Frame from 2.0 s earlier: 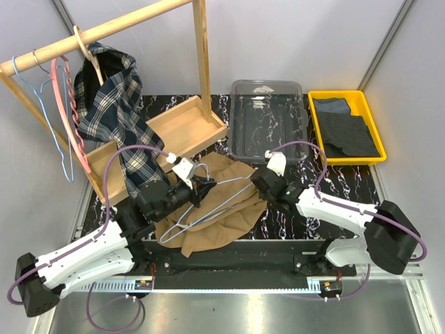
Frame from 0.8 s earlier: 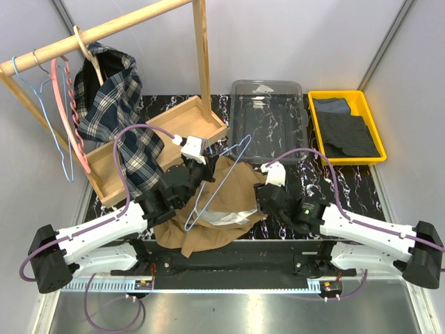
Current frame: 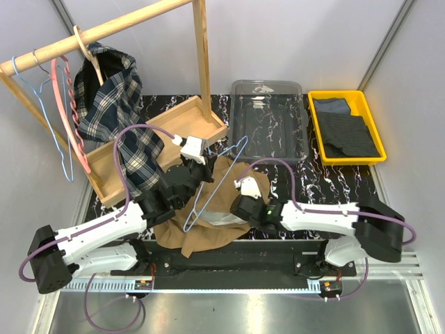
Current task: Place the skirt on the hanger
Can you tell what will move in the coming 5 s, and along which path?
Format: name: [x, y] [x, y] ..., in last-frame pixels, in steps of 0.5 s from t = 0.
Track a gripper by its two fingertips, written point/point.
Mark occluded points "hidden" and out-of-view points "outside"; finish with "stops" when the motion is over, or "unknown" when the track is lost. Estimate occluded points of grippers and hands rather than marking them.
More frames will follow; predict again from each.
light blue wire hanger: [212, 179] [211, 179] [210, 180] [211, 180] [211, 180] [211, 181] [210, 182] [209, 188] [207, 200] stops
robot's left gripper: [215, 155]/[215, 155] [212, 154]/[212, 154] [213, 156]/[213, 156] [214, 157]/[214, 157] [214, 157]/[214, 157] [214, 157]/[214, 157] [214, 158]/[214, 158] [213, 162]/[213, 162] [212, 185]/[212, 185] [207, 184]/[207, 184] [208, 188]/[208, 188]
robot's right gripper: [254, 214]/[254, 214] [244, 199]/[250, 196] [251, 191]/[259, 187] [254, 192]/[257, 190] [259, 194]/[263, 192] [262, 194]/[263, 194] [263, 188]/[263, 188] [264, 180]/[264, 180] [271, 171]/[271, 171] [268, 173]/[268, 173] [267, 172]/[267, 172]

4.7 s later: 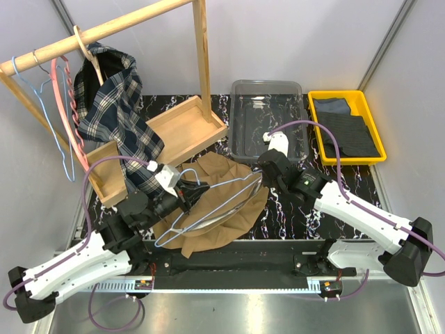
robot's right gripper: [267, 172]/[267, 172] [267, 173]/[267, 173] [267, 173]/[267, 173] [267, 173]/[267, 173] [267, 173]/[267, 173] [259, 177]/[265, 175] [258, 176]/[263, 175] [258, 175]/[259, 175] [258, 174]/[258, 174] [256, 174]/[259, 173] [252, 168]/[258, 167]

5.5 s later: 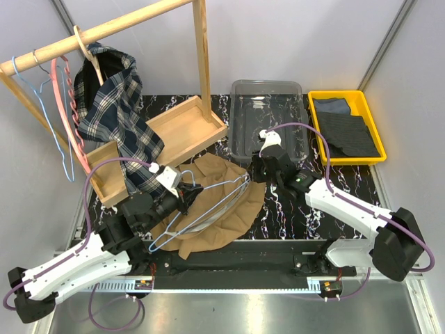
light blue wire hanger: [197, 205] [198, 204] [197, 203] [198, 202] [200, 201] [203, 198] [207, 198] [209, 198] [209, 198] [209, 196] [212, 199]
robot's left gripper: [202, 186]/[202, 186] [202, 186]/[202, 186] [199, 185]/[199, 185] [202, 185]/[202, 185] [205, 182]/[205, 182] [208, 178]/[208, 178] [215, 179]/[215, 179] [215, 178]/[215, 178] [215, 178]/[215, 178] [215, 177]/[215, 177] [220, 178]/[220, 178]
robot's right gripper: [248, 170]/[252, 169] [252, 170]/[252, 170] [254, 169]/[254, 169] [255, 167]/[255, 167] [249, 171]/[249, 171] [244, 173]/[244, 173] [242, 169]/[242, 169] [257, 166]/[266, 165] [261, 171]/[262, 171] [260, 163]/[260, 163] [256, 163]/[257, 163]

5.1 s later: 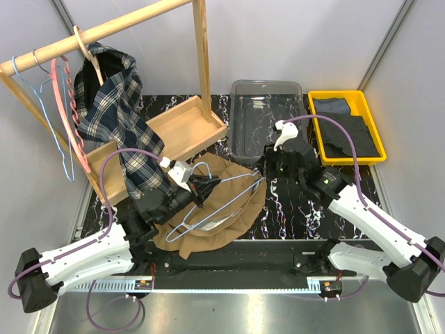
brown pleated skirt: [209, 205] [209, 205] [209, 205] [209, 205] [209, 205] [209, 205] [206, 207] [203, 208] [205, 209] [212, 208] [237, 184]
light blue wire hanger: [213, 199] [209, 192] [208, 193] [208, 193] [210, 192] [210, 194] [205, 203] [201, 211] [214, 201] [241, 172] [261, 124]
robot's left gripper: [219, 178]/[219, 178] [211, 172]/[211, 172] [210, 172]/[210, 172] [211, 173]/[211, 173] [216, 173]/[216, 173] [223, 167]/[223, 167] [213, 189]/[213, 189] [208, 201]/[208, 201] [208, 186]/[211, 192] [165, 154]/[189, 164] [145, 159]/[172, 156]
robot's right gripper: [256, 164]/[261, 163] [261, 169]/[265, 168] [258, 162]/[258, 162] [250, 161]/[250, 161] [247, 171]/[247, 171] [245, 161]/[262, 147] [240, 206]/[242, 183] [236, 209]/[237, 191] [235, 206]/[235, 206] [261, 188]/[261, 188] [281, 146]/[281, 146]

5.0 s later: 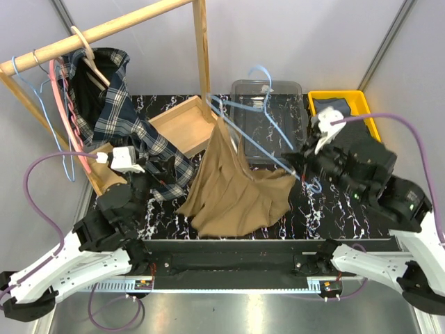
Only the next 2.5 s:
brown pleated skirt: [235, 189] [235, 147] [205, 137] [188, 136] stops
light blue wire hanger: [263, 129] [234, 82] [194, 65] [172, 59] [169, 58] [170, 62]
robot's left gripper: [146, 158]/[173, 155] [132, 169]/[158, 161] [138, 169]/[164, 163] [144, 168]/[170, 164] [149, 168]/[174, 166] [147, 171]/[172, 168]
robot's right gripper: [281, 151]/[281, 151] [254, 97]/[254, 97] [211, 86]/[211, 86] [184, 80]/[184, 80] [184, 78]/[185, 77] [194, 67]/[220, 53]

